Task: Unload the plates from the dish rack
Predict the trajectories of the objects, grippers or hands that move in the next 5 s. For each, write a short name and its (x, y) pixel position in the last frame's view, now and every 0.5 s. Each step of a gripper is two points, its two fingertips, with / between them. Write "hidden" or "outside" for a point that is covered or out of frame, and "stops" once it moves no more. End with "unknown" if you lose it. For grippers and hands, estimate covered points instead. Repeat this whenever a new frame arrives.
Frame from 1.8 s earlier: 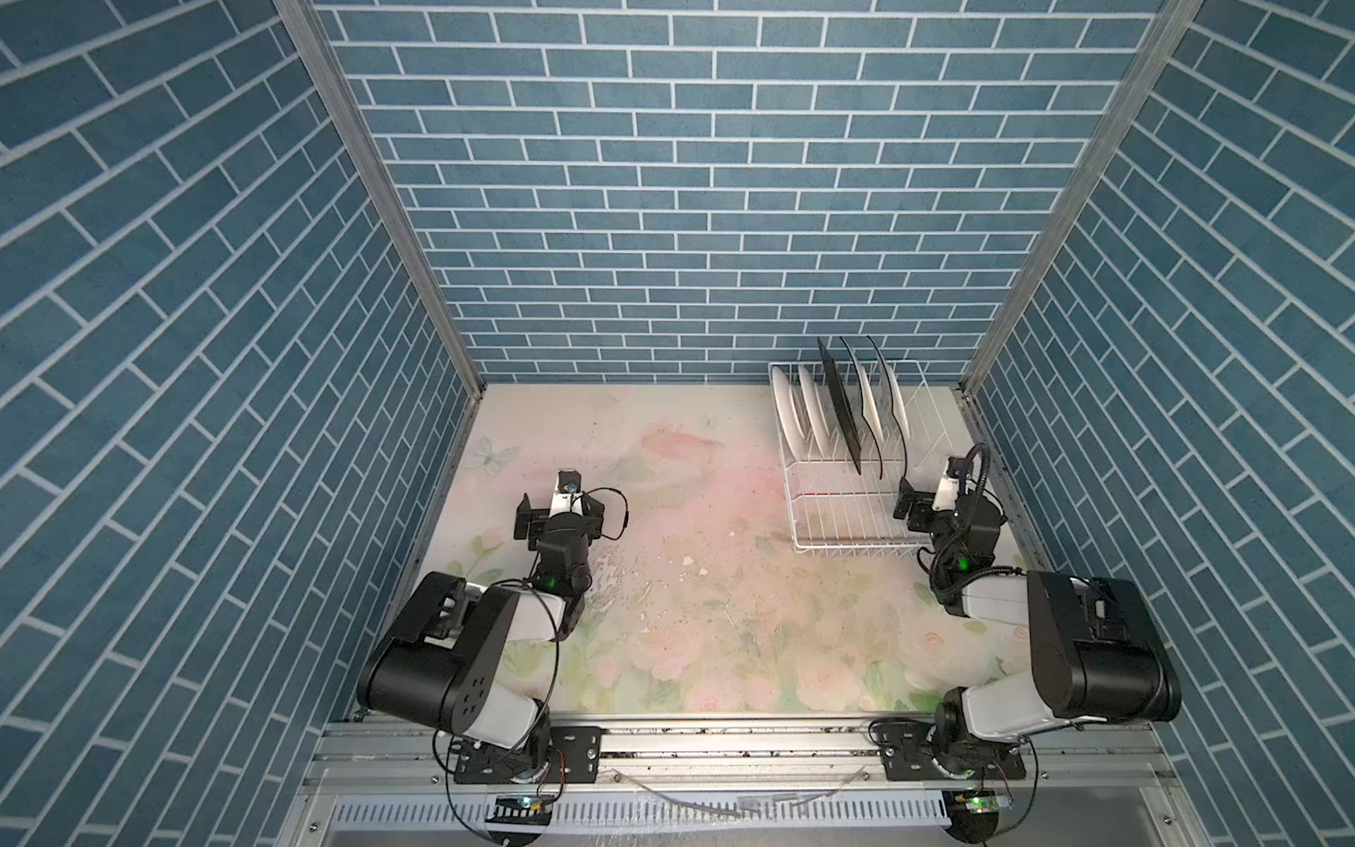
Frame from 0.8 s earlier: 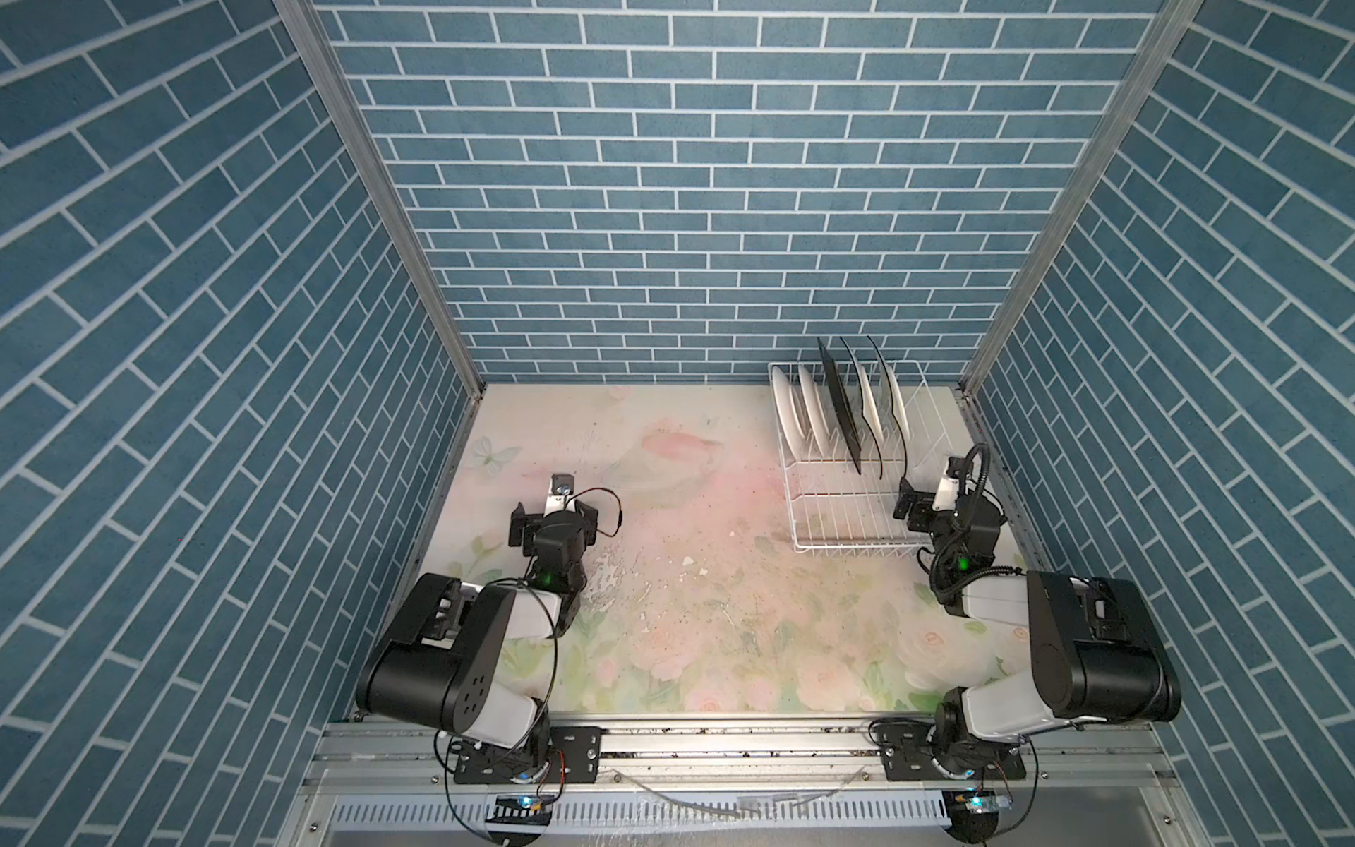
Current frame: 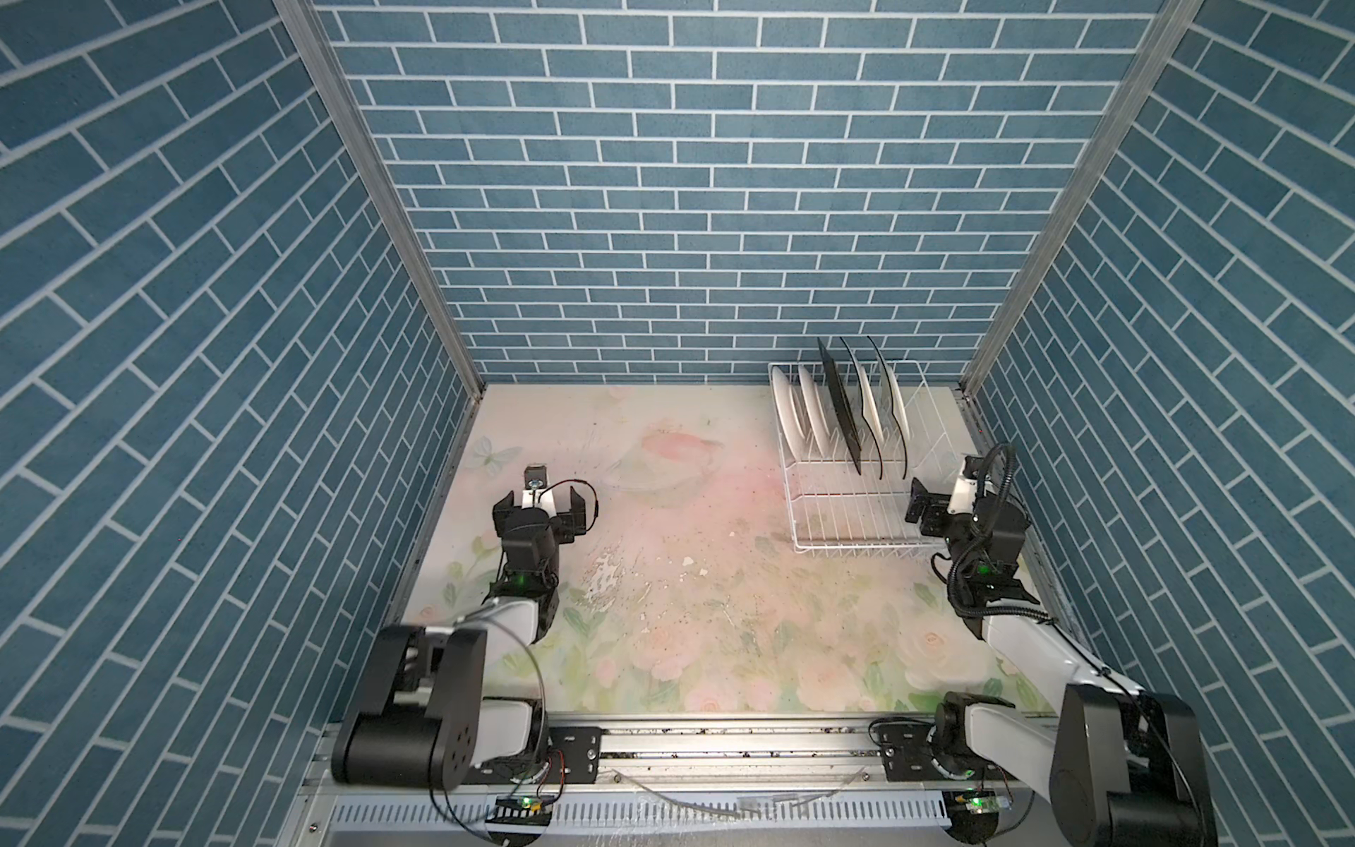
robot's left gripper: (515, 493)/(571, 489) (527, 489)/(585, 482) (572, 492)/(627, 490) (609, 500)/(663, 503) (614, 498)/(668, 501) (616, 497)/(670, 500) (614, 492)/(669, 495) (610, 493)/(666, 497) (600, 492)/(658, 495) stops
robot's right gripper: (916, 476)/(970, 481) (914, 438)/(971, 442) (891, 435)/(940, 433) (890, 423)/(925, 419) (888, 412)/(911, 409) (893, 396)/(909, 393) (897, 405)/(907, 404) (903, 404)/(906, 404) (900, 405)/(903, 405) (903, 404)/(906, 404) (907, 391)/(909, 390)

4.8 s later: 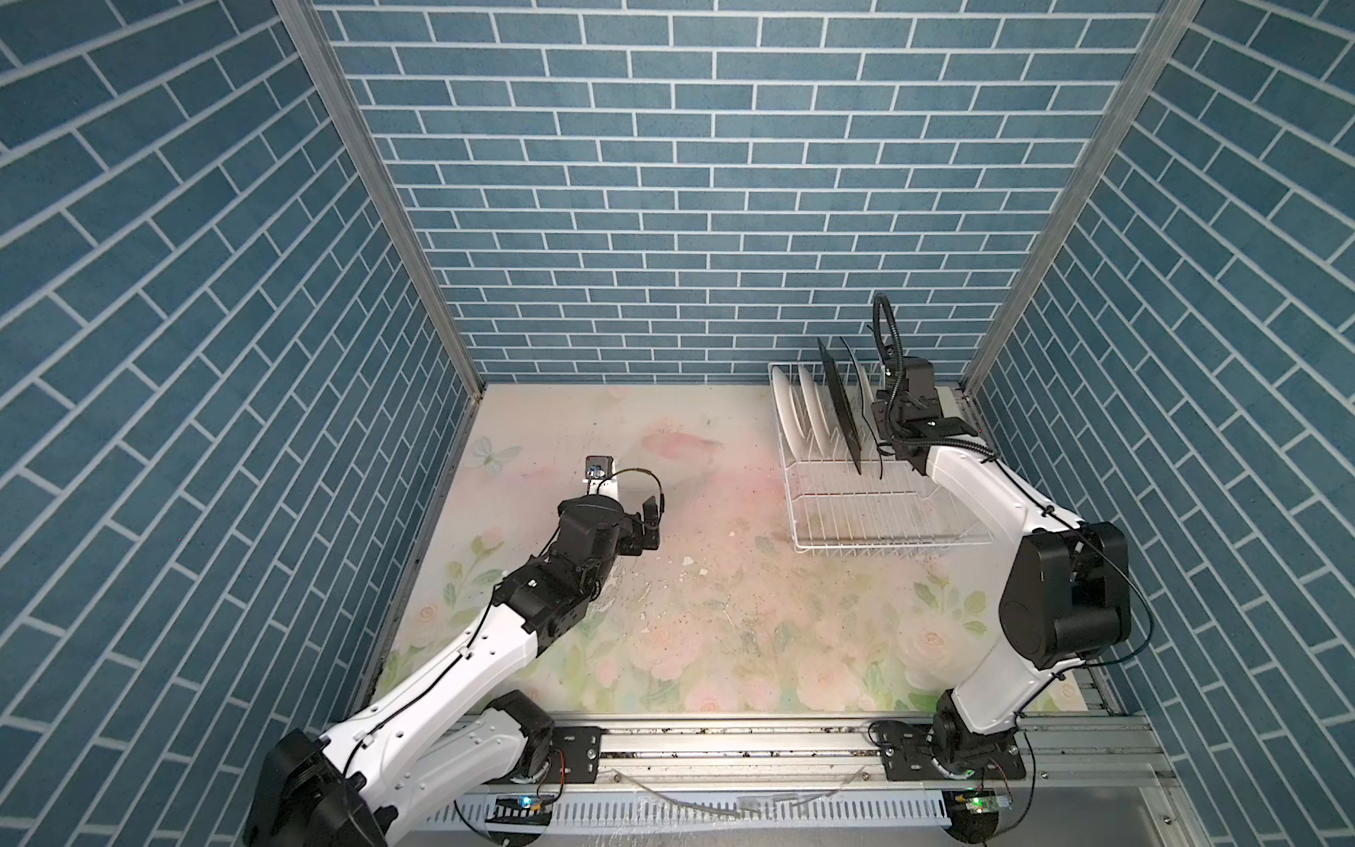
white square plate with black rim: (900, 398) (908, 381) (917, 364) (892, 373) (866, 382) (828, 396) (775, 418) (742, 440) (734, 446) (731, 453) (727, 457)
robot's left gripper: (596, 497)/(654, 501) (596, 497)/(654, 500) (599, 501)/(657, 504) (604, 504)/(662, 506) (609, 504)/(666, 505) (616, 501)/(672, 503) (633, 497)/(685, 505) (635, 493)/(675, 490) (649, 486)/(680, 480) (657, 479)/(685, 474) (671, 469)/(686, 466)
robot's right gripper: (905, 397)/(908, 396) (908, 383)/(911, 383) (923, 361)/(926, 361) (927, 346)/(931, 346) (912, 352)/(916, 351) (850, 368)/(853, 367) (791, 389)/(793, 388) (785, 396)/(787, 396) (779, 399)/(780, 400) (771, 413)/(772, 413) (768, 409)/(768, 409)

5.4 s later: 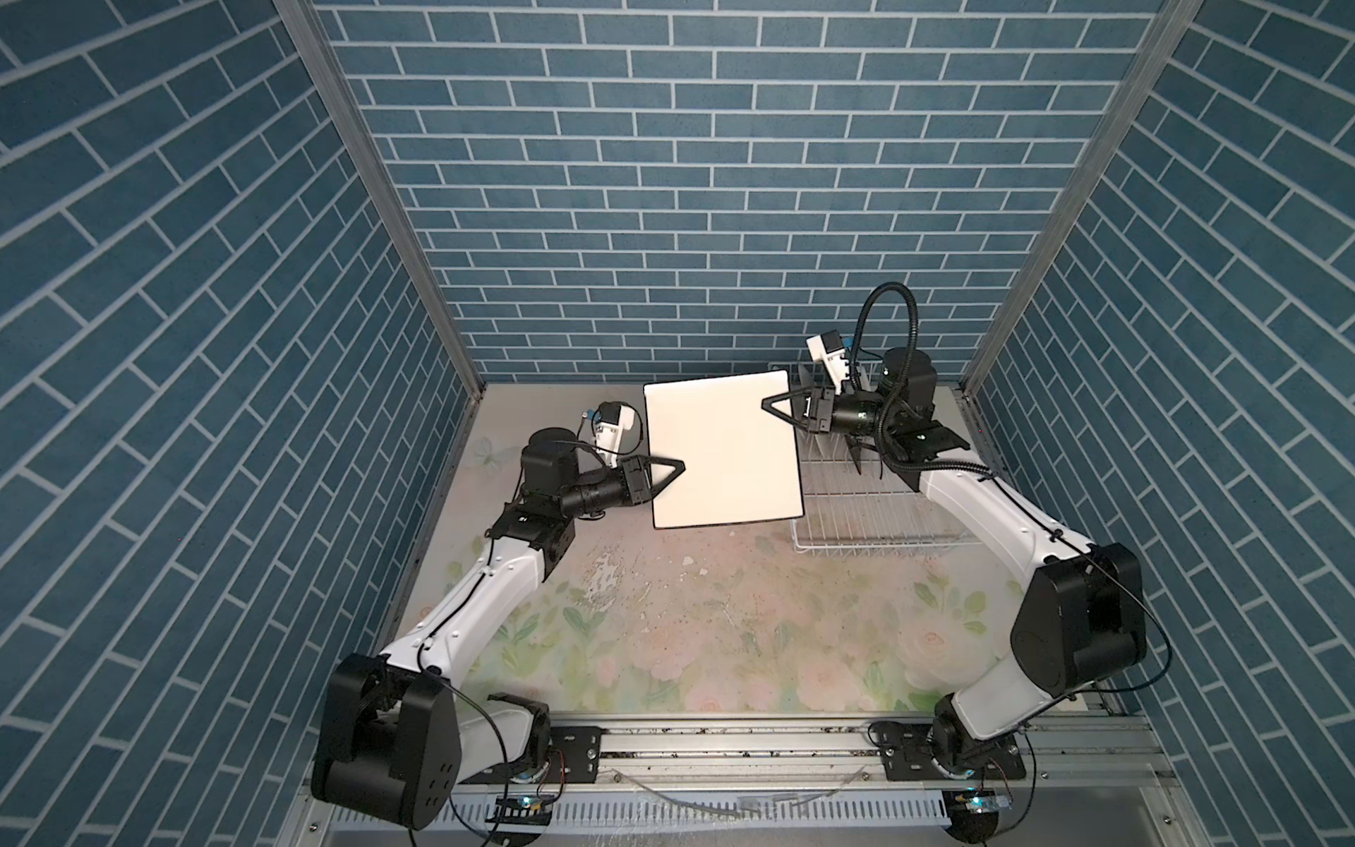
white square plate with black rim: (724, 451) (724, 447) (722, 442) (722, 436) (719, 429) (682, 425) (645, 420) (598, 438) (553, 464) (533, 476) (527, 469)
robot's left gripper: (675, 467)/(683, 466) (679, 467)/(682, 467) (674, 458)/(677, 457) (677, 447)/(679, 445) (675, 442)/(676, 439) (666, 435)/(667, 432) (618, 434)/(619, 431) (568, 465)/(569, 460) (542, 495)/(542, 490) (527, 507)/(527, 502) (525, 501)/(524, 496)
robot's right gripper: (763, 406)/(764, 406) (764, 403)/(764, 403) (767, 397)/(767, 400) (773, 391)/(772, 396) (781, 380)/(780, 391) (794, 373)/(794, 389) (811, 378)/(815, 393) (831, 403)/(846, 414) (848, 420)/(869, 434) (855, 422)/(877, 437) (862, 428)/(885, 442)

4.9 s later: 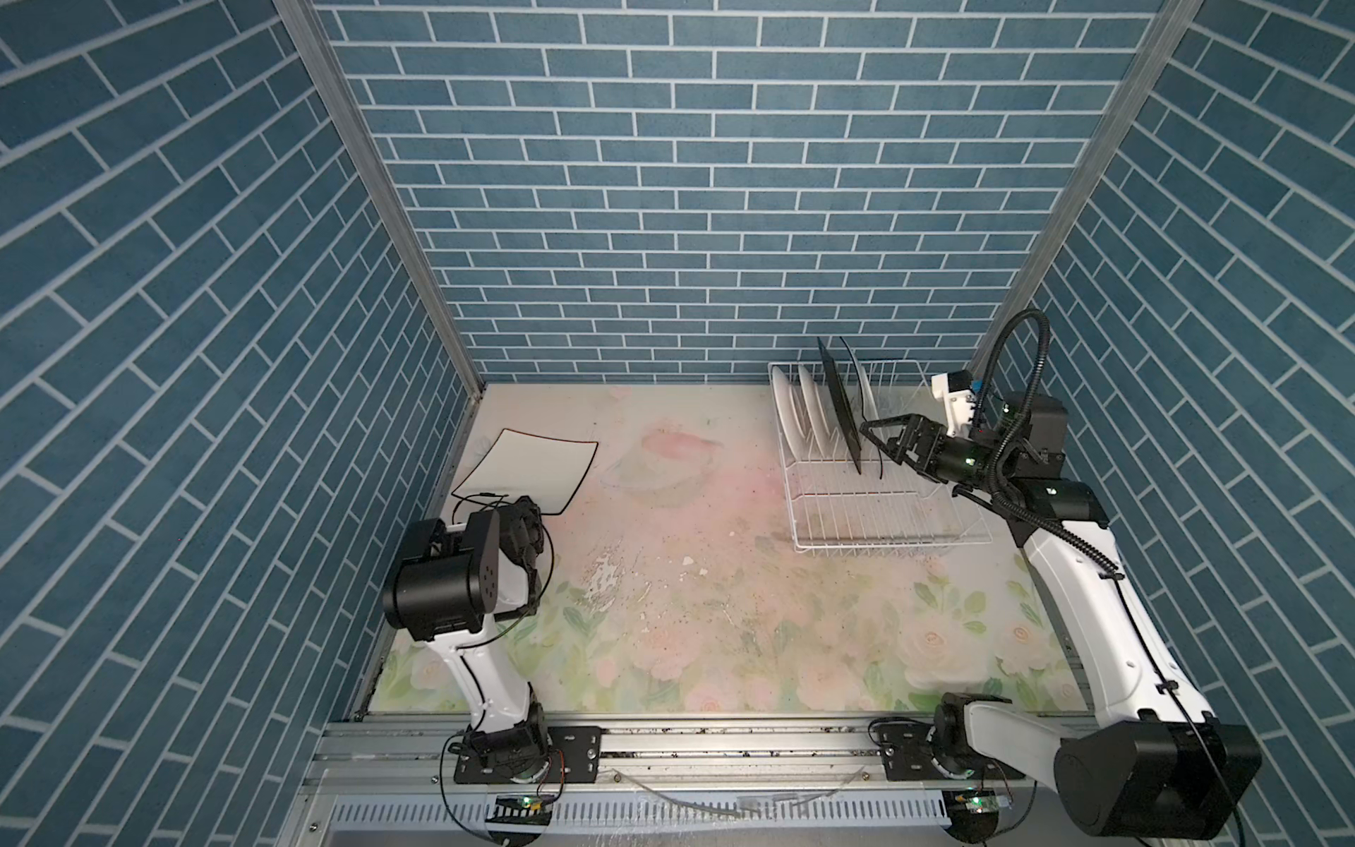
robot's left gripper: (525, 502)/(525, 497) (524, 497)/(520, 481) (531, 507)/(525, 479) (533, 515)/(528, 473) (536, 519)/(532, 474) (549, 513)/(547, 468) (539, 526)/(538, 479) (537, 525)/(551, 479) (579, 529)/(614, 498) (605, 531)/(646, 508) (618, 519)/(660, 499)
robot's right gripper: (861, 427)/(885, 441) (866, 432)/(891, 445) (870, 437)/(896, 450) (873, 439)/(899, 453) (876, 447)/(903, 460) (878, 449)/(906, 462) (883, 461)/(916, 476) (914, 472)/(965, 491) (902, 487)/(962, 494) (877, 444)/(935, 445) (845, 411)/(899, 407)

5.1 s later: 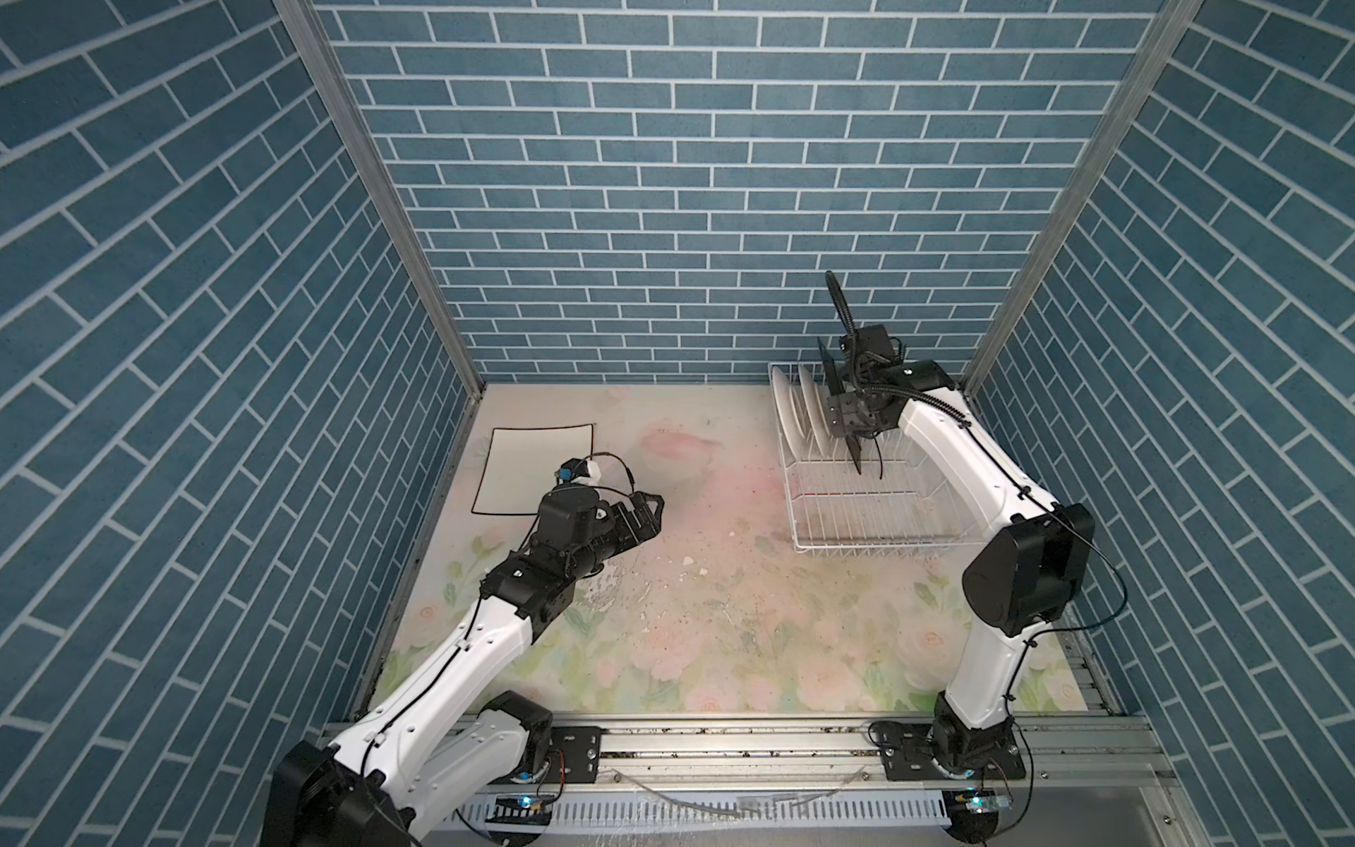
robot's right gripper: (843, 416)/(895, 410) (852, 418)/(893, 409) (857, 409)/(885, 401) (860, 421)/(883, 415) (870, 428)/(892, 422) (869, 432)/(891, 427) (872, 430)/(889, 426) (877, 422)/(884, 420) (880, 421)/(885, 420) (879, 422)/(882, 421) (884, 412)/(887, 411)

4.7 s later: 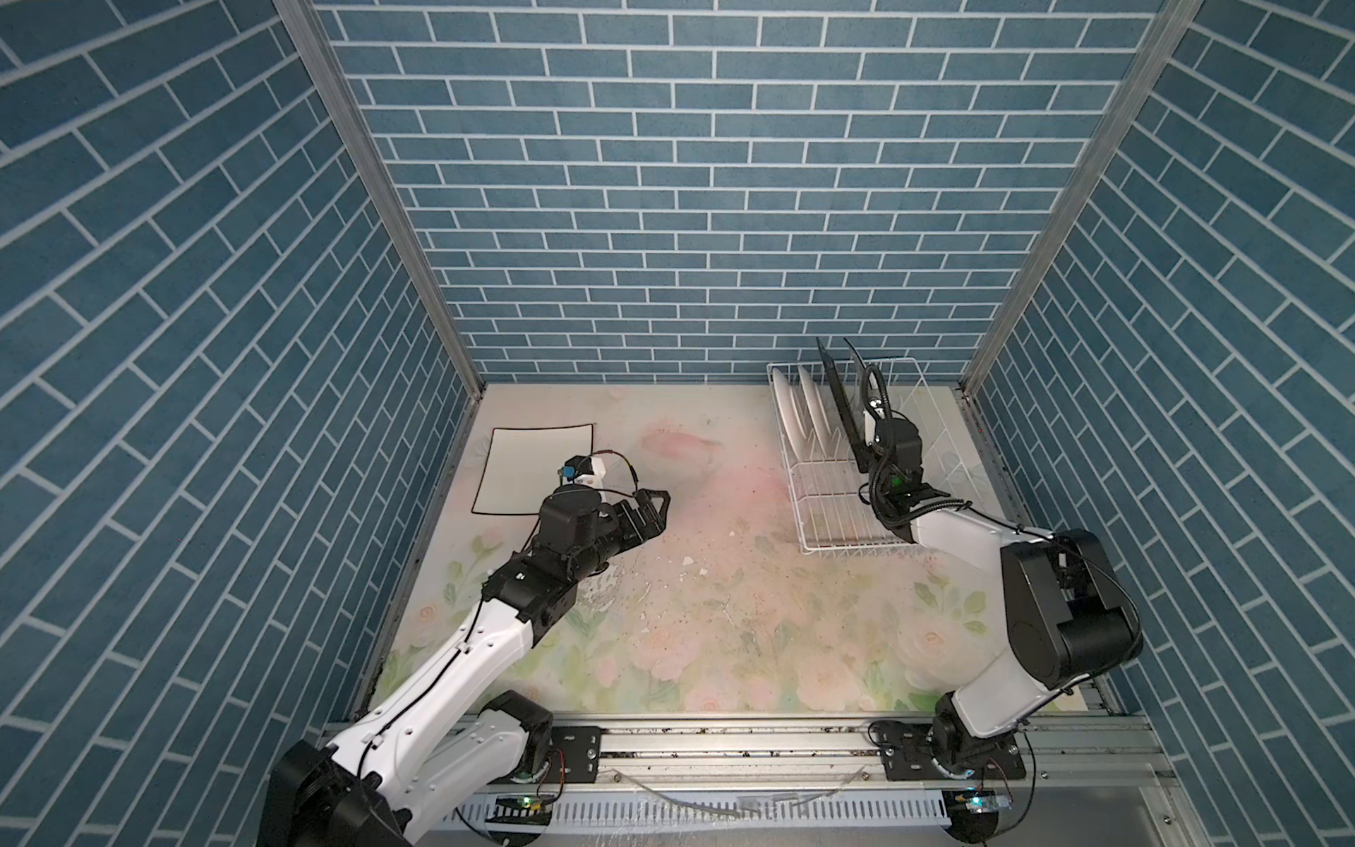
white square plate with black rim: (872, 409) (877, 411) (882, 413) (883, 414) (883, 414) (879, 412) (843, 416) (777, 447) (748, 454) (735, 430) (721, 436)
robot's left gripper: (627, 515)/(668, 496) (628, 515)/(669, 496) (629, 515)/(670, 497) (631, 516)/(672, 498) (634, 514)/(675, 496) (638, 513)/(679, 497) (646, 507)/(686, 493) (661, 500)/(698, 494) (651, 508)/(684, 497) (633, 502)/(661, 486) (627, 499)/(652, 481)
robot's right gripper: (881, 419)/(884, 418) (885, 409)/(888, 408) (888, 404)/(891, 403) (890, 400)/(893, 400) (897, 395)/(900, 394) (892, 394)/(896, 393) (861, 392)/(864, 391) (780, 420)/(783, 418) (769, 416)/(771, 415) (775, 393)/(777, 393) (766, 397)/(767, 398)

